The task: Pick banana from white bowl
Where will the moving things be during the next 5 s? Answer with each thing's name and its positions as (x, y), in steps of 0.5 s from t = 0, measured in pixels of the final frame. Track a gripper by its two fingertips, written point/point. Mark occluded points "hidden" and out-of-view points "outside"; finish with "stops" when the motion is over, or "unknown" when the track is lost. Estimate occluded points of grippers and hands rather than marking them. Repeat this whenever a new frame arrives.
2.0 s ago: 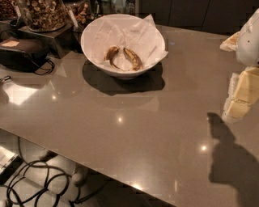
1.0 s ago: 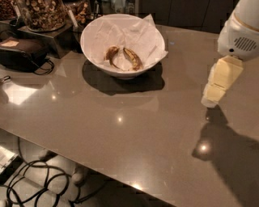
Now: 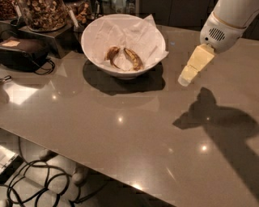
robot gripper: (183, 83)/(214, 44) (163, 67)/(199, 43) (152, 59)/(192, 44) (145, 57)/(188, 46) (142, 53)/(186, 43) (131, 50)/(176, 39) (124, 47)/(168, 37) (119, 49)/(163, 38) (113, 49)/(155, 39) (115, 50)/(150, 42) (116, 50)/(148, 43)

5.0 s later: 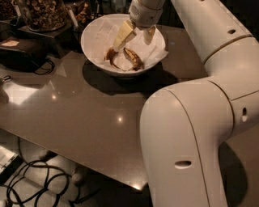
larger brown-spotted banana: (134, 59) (134, 59) (134, 59) (134, 59) (134, 59) (133, 59) (129, 59) (127, 59) stops
robot gripper: (116, 50)/(148, 43) (118, 52)/(145, 46) (123, 56)/(143, 51) (125, 58)/(144, 54) (125, 60)/(143, 55) (125, 61)/(142, 57) (121, 65)/(138, 59) (122, 66)/(136, 60) (123, 65)/(136, 61) (124, 64)/(135, 60) (124, 62)/(134, 58)

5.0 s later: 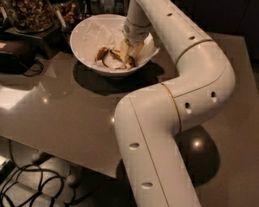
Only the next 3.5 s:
larger brown-spotted banana: (125, 59) (126, 56) (125, 54) (125, 53) (125, 54) (120, 55) (117, 59) (115, 65)
robot gripper: (124, 62)/(134, 58) (125, 58)/(134, 54) (124, 56)/(133, 52) (123, 56)/(131, 51) (123, 57)/(132, 52) (118, 57)/(126, 52) (115, 62)/(123, 56) (113, 68)/(122, 61)

